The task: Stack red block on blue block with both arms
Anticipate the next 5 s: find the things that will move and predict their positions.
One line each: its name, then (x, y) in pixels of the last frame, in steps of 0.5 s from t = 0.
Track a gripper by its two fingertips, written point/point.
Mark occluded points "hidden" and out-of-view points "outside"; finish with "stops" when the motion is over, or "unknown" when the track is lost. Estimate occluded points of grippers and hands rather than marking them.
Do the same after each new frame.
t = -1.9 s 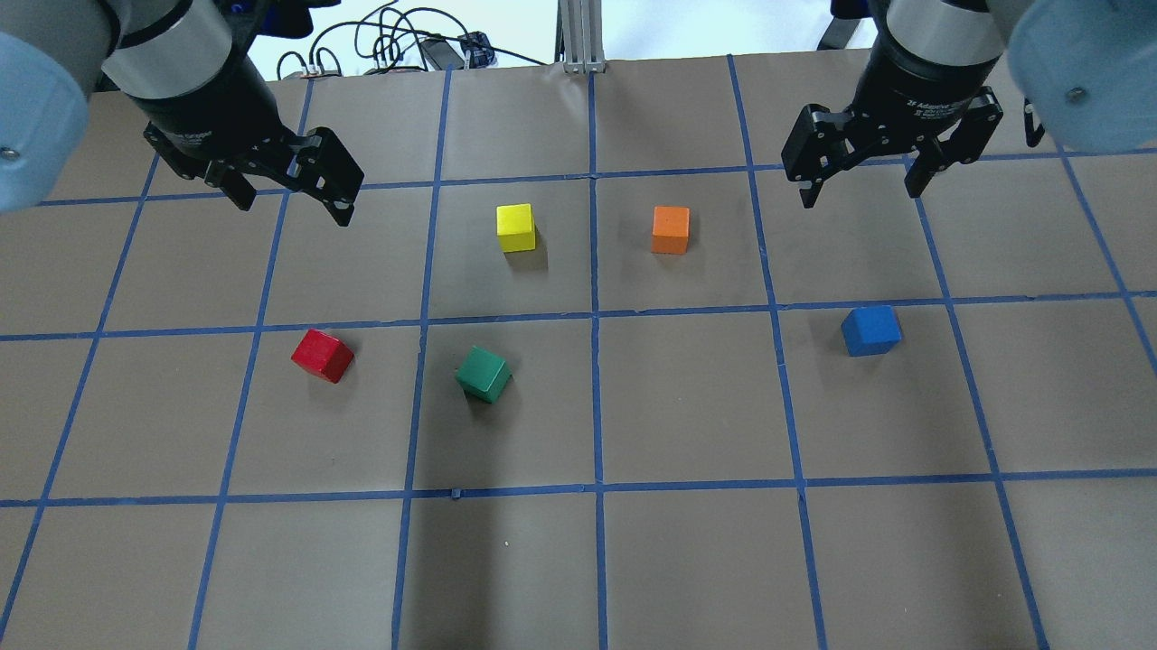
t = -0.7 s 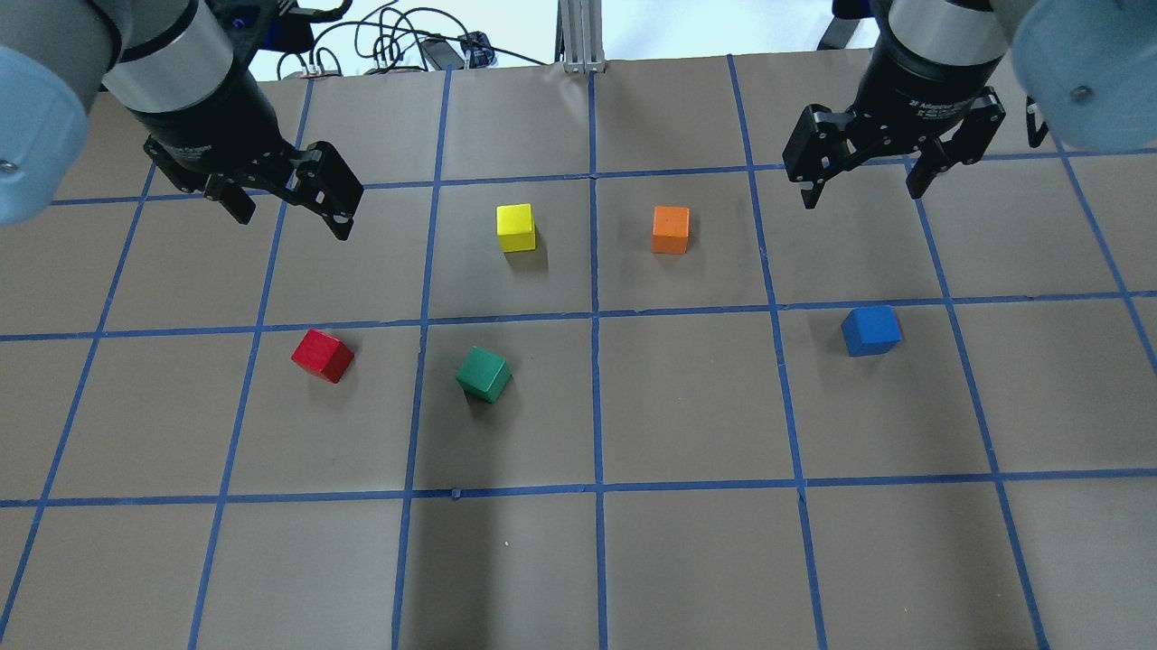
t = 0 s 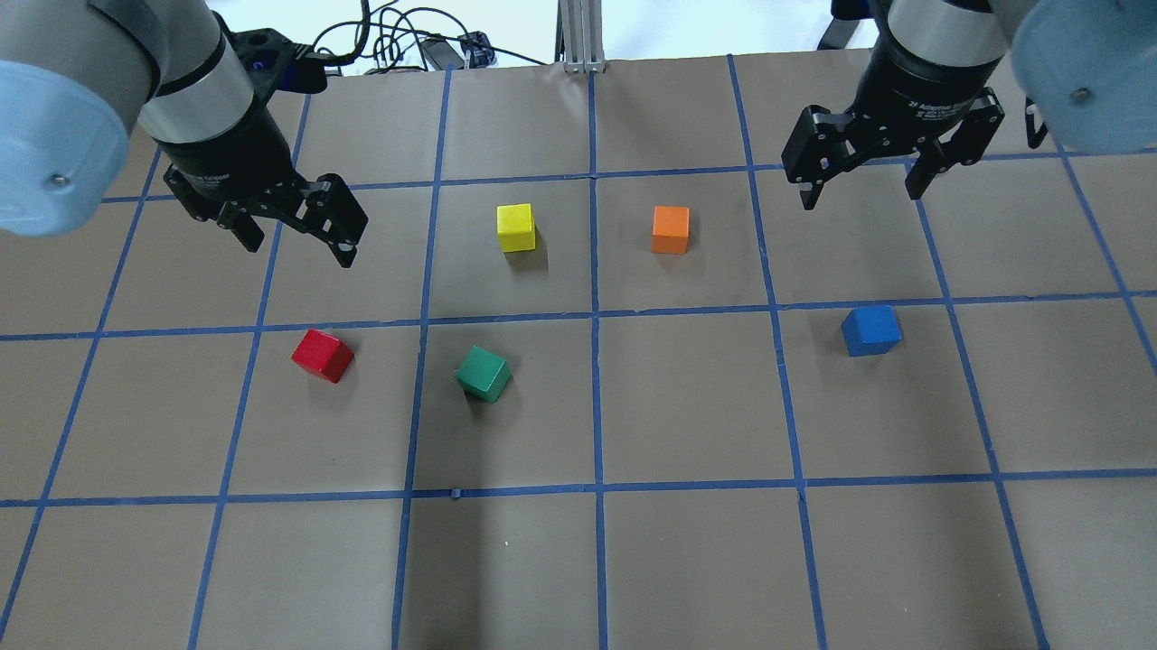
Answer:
red block: (322, 356) (322, 356) (322, 356) (322, 356) (322, 356) (322, 356) (320, 356) (329, 342) (403, 278) (519, 267) (579, 289)
robot's left gripper: (263, 246)/(348, 259) (261, 270)/(337, 278) (280, 327)/(346, 337) (278, 346)/(336, 362) (288, 357)/(342, 374) (297, 351)/(345, 367) (300, 348)/(345, 363) (315, 341)/(348, 351) (388, 279)/(425, 283) (504, 263)/(542, 260) (563, 290)/(600, 287)

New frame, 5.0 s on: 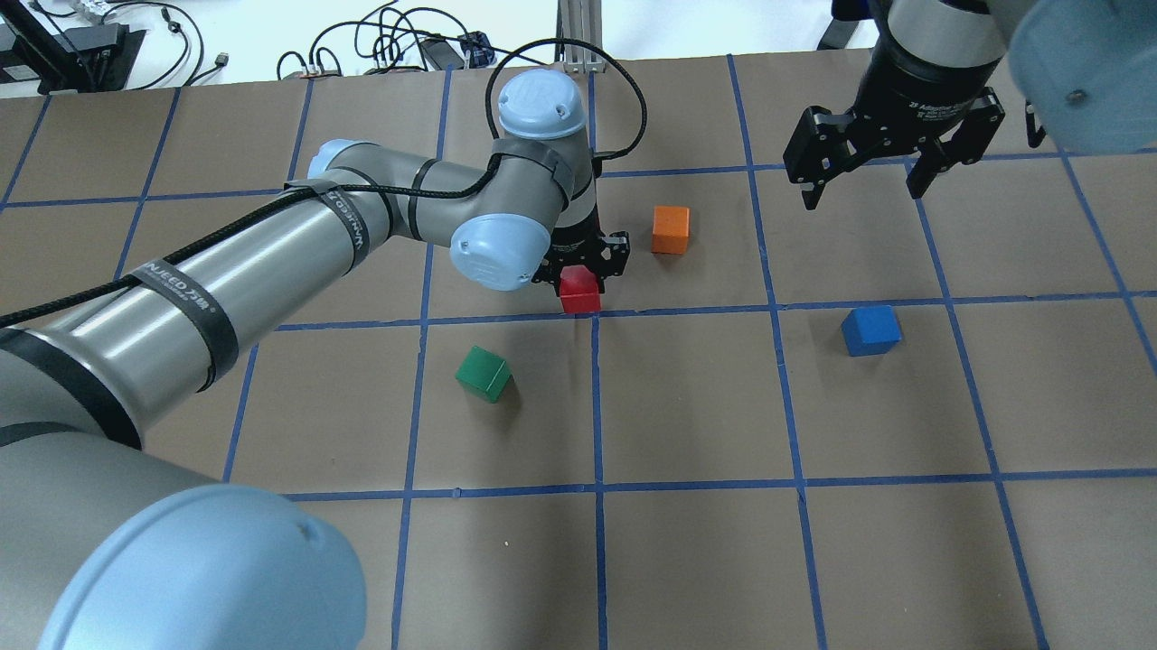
robot's left gripper: (562, 289)/(599, 286) (576, 295)/(613, 292) (513, 247)/(578, 240) (392, 203)/(467, 197) (288, 184)/(375, 187) (260, 184)/(350, 195) (262, 190)/(351, 200) stops
robot's right gripper: (812, 200)/(908, 190) (813, 201)/(910, 192) (815, 202)/(911, 195) (808, 204)/(902, 197) (745, 195)/(831, 183) (640, 216)/(716, 200) (584, 256)/(653, 238) (566, 287)/(628, 266) (567, 298)/(626, 276) (568, 305)/(625, 283) (575, 305)/(617, 288)

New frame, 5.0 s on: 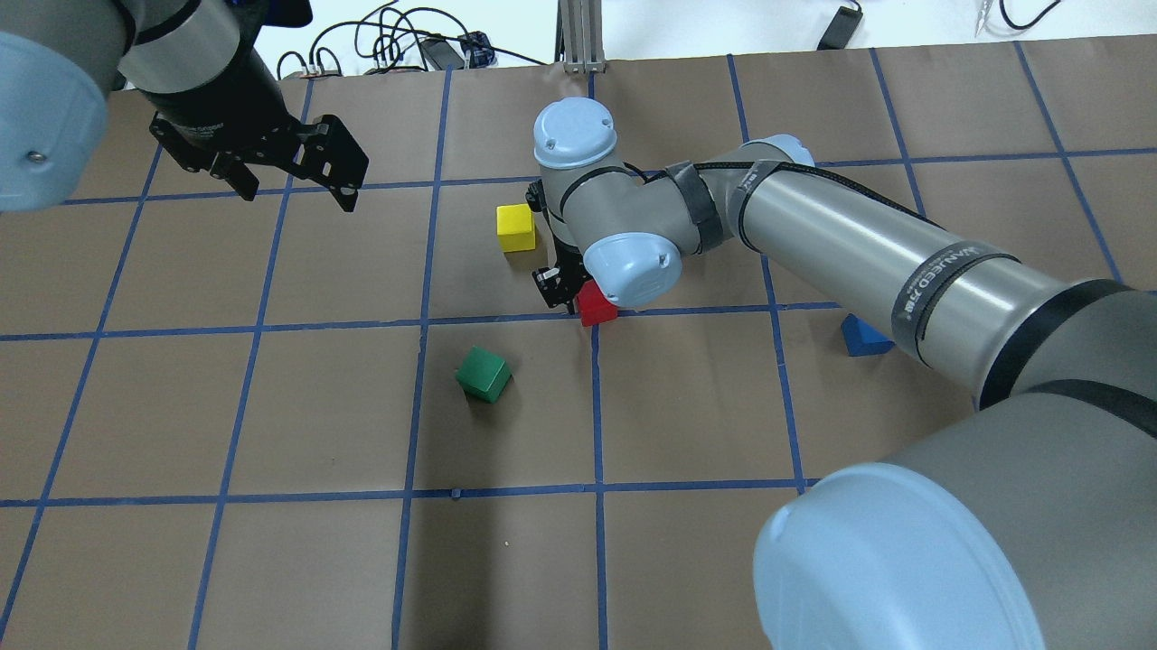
red block: (595, 300) (660, 265) (726, 230) (806, 231) (871, 267) (888, 294) (889, 313) (888, 322) stops
robot's right gripper: (574, 305)/(618, 288) (580, 279)/(615, 267) (672, 219)/(714, 212) (784, 226)/(829, 225) (853, 266)/(897, 264) (868, 293)/(911, 290) (867, 310)/(909, 307) (865, 320)/(907, 317) stops

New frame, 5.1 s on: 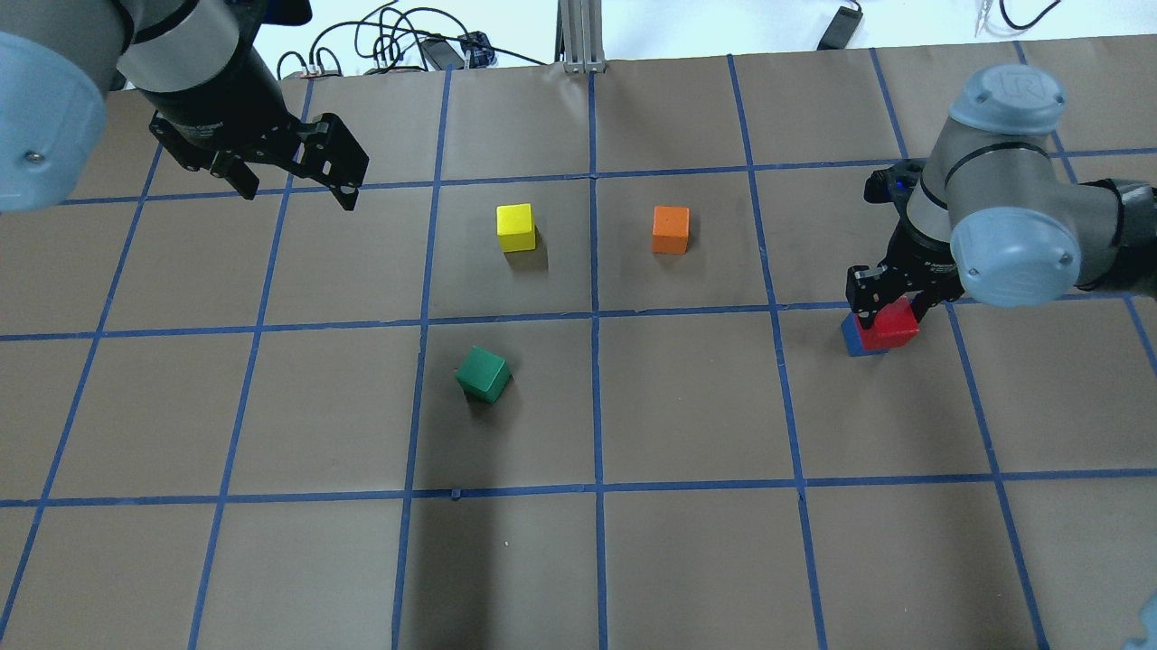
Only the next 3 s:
robot's right gripper: (868, 319)/(911, 315) (863, 314)/(922, 307) (882, 262)/(961, 253) (874, 193)/(966, 183) (825, 192)/(920, 177) (791, 222)/(886, 208) (787, 218)/(881, 205)

